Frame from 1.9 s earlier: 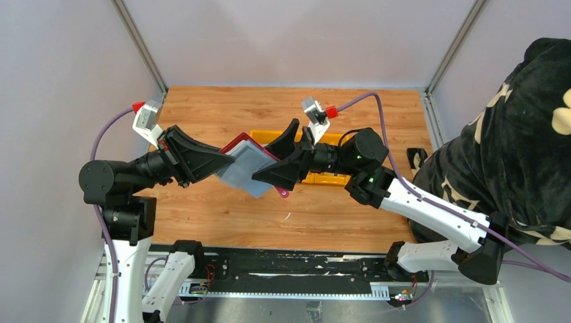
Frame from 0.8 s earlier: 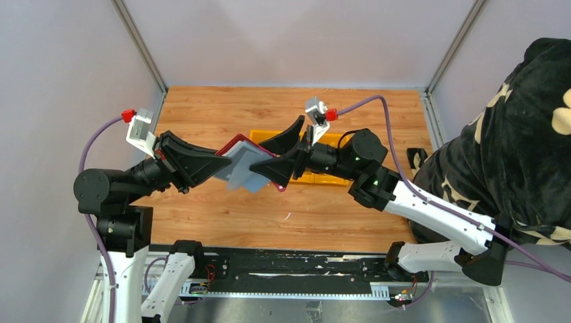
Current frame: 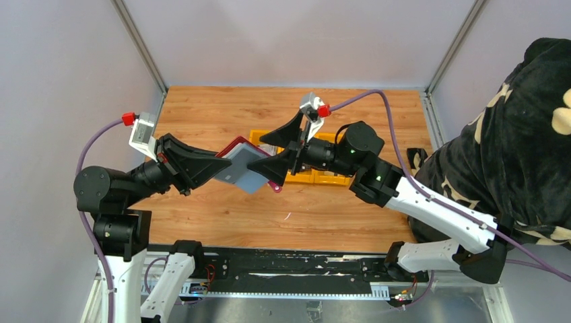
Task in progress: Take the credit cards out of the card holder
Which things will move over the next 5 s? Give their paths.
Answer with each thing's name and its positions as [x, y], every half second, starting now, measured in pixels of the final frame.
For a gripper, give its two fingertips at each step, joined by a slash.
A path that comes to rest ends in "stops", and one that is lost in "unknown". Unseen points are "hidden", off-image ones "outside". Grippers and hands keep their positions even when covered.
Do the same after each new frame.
robot's left gripper: [230, 158]/[230, 158] [234, 157]/[234, 157] [235, 157]/[235, 157] [235, 156]/[235, 156] [235, 153]/[235, 153] [235, 152]/[236, 154] [236, 156]/[236, 156] [229, 154]/[229, 154] [227, 157]/[227, 157] [229, 158]/[229, 158] [217, 148]/[224, 155]
robot's right gripper: [248, 164]/[258, 139] [250, 164]/[251, 151] [251, 158]/[251, 157] [250, 163]/[252, 155] [245, 157]/[246, 156] [249, 162]/[249, 161] [249, 173]/[250, 162] [252, 178]/[253, 170] [246, 170]/[246, 170] stops

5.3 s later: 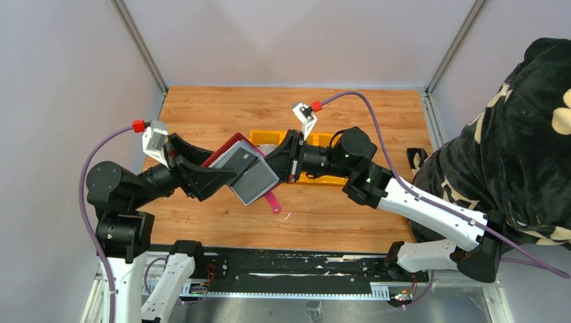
red card holder: [242, 169] [243, 172] [243, 166] [241, 165] [249, 173] [252, 183] [248, 179] [245, 165] stops
black credit card with chip: [236, 164] [236, 166] [234, 162] [232, 162] [236, 171] [236, 183] [236, 182] [238, 169] stops
dark grey credit card with stripe: [253, 182] [252, 187] [252, 179] [251, 179] [258, 188] [262, 194] [261, 185] [259, 169] [259, 163] stops
robot's left gripper: [228, 155]/[235, 170] [234, 166]/[234, 167] [233, 164]/[234, 165] [233, 163]/[233, 164] [234, 157]/[236, 167] [240, 172]/[241, 179] [241, 182]/[241, 183] [238, 158]/[238, 158] stops
robot's right gripper: [248, 169]/[248, 168] [250, 178]/[250, 176] [282, 177]/[282, 160] [264, 172]/[264, 152] [254, 173]/[254, 172] [258, 181]/[258, 181] [260, 181]/[258, 170] [273, 164]/[274, 153] [250, 169]/[249, 164] [251, 173]/[250, 169] [253, 175]/[252, 170]

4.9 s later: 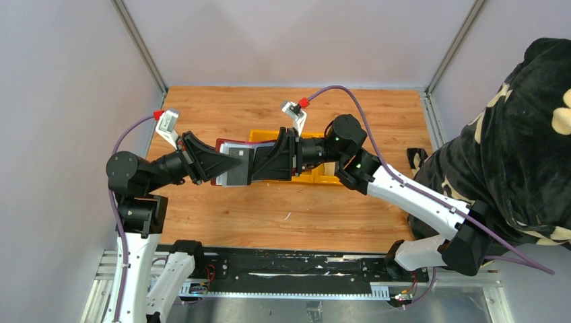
black credit card with chip: [238, 166] [237, 163] [241, 162] [248, 164] [251, 165] [273, 159] [302, 152] [302, 156] [301, 157] [300, 158] hidden
robot's right gripper: [253, 175]/[252, 170] [246, 167]/[245, 166] [249, 164]/[249, 164] [257, 165]/[257, 165] [259, 162]/[256, 160] [280, 151]/[280, 151] [306, 146]/[306, 146] [299, 149]/[299, 149] [297, 144]/[301, 144] [285, 128]/[299, 125] [282, 155]/[276, 147]

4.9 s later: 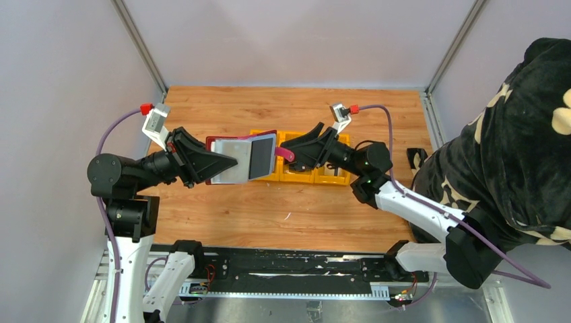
red card holder: [242, 158] [243, 155] [242, 152] [239, 148] [248, 172] [244, 183] [235, 185] [237, 181] [244, 175] [251, 168] [257, 164]
dark grey credit card with stripe: [260, 158] [262, 156] [261, 153] [258, 147] [257, 169] [250, 178] [242, 180] [240, 176] [243, 168] [245, 161] [246, 157]
robot's left gripper: [236, 157]/[236, 158] [235, 154]/[235, 155] [233, 150]/[233, 151] [228, 150]/[236, 170] [222, 145]/[235, 173] [234, 167]/[241, 190] [239, 181]/[239, 182] [232, 161]/[232, 161] [230, 144]/[230, 144] [230, 140]/[233, 144] [240, 148]/[246, 159]
robot's right gripper: [282, 150]/[280, 144] [281, 169]/[268, 157] [273, 186]/[263, 168] [262, 163]/[262, 163] [273, 179]/[273, 179] [258, 187]/[258, 187] [248, 190]/[246, 180] [242, 170]/[240, 154] [245, 165]/[240, 151] [249, 151]/[248, 151] [257, 161]/[257, 161]

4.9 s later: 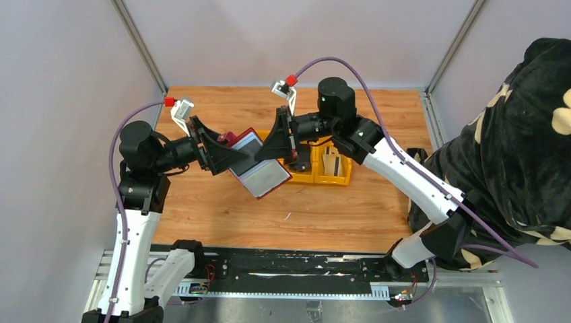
red card holder: [257, 163] [257, 168] [257, 169] [251, 151] stops
dark grey credit card with stripe: [246, 155] [247, 161] [247, 165] [243, 150] [241, 147] [240, 145] [242, 146] [245, 149] [259, 149] [283, 145] [304, 147]
robot's left gripper: [238, 143]/[246, 154] [247, 164]/[248, 171] [247, 163]/[247, 164] [241, 147]/[242, 147] [241, 145]/[242, 145] stops
robot's right gripper: [255, 157]/[255, 156] [255, 169]/[255, 168] [256, 165]/[257, 158] [270, 145]/[273, 140] [254, 151]/[254, 148] [245, 153]/[245, 152] [245, 151]/[244, 151] [249, 152]/[249, 152] [254, 156]/[254, 156] [286, 149]/[286, 149] [308, 146]/[308, 146]

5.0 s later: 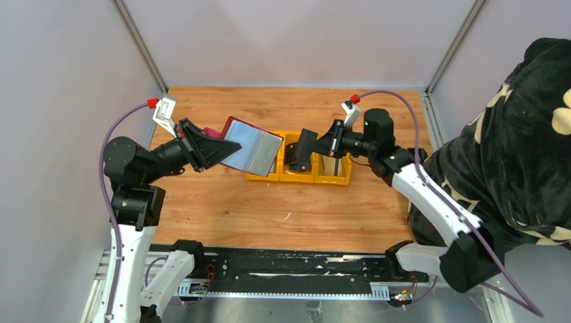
red card holder: [250, 147] [251, 154] [252, 160] [252, 161] stops
robot's left gripper: [239, 142]/[240, 143] [241, 152]/[241, 153] [240, 157]/[241, 158] [240, 160]/[240, 161] [239, 158]/[239, 159] stops
robot's right gripper: [308, 147]/[308, 147] [302, 146]/[302, 146] [297, 145]/[302, 145] [286, 126]/[297, 123] [288, 165]/[284, 155] [282, 172]/[281, 169] [281, 186]/[279, 179] [278, 190]/[276, 184] [271, 193]/[270, 187] [264, 198]/[263, 191] [263, 190]/[264, 182]

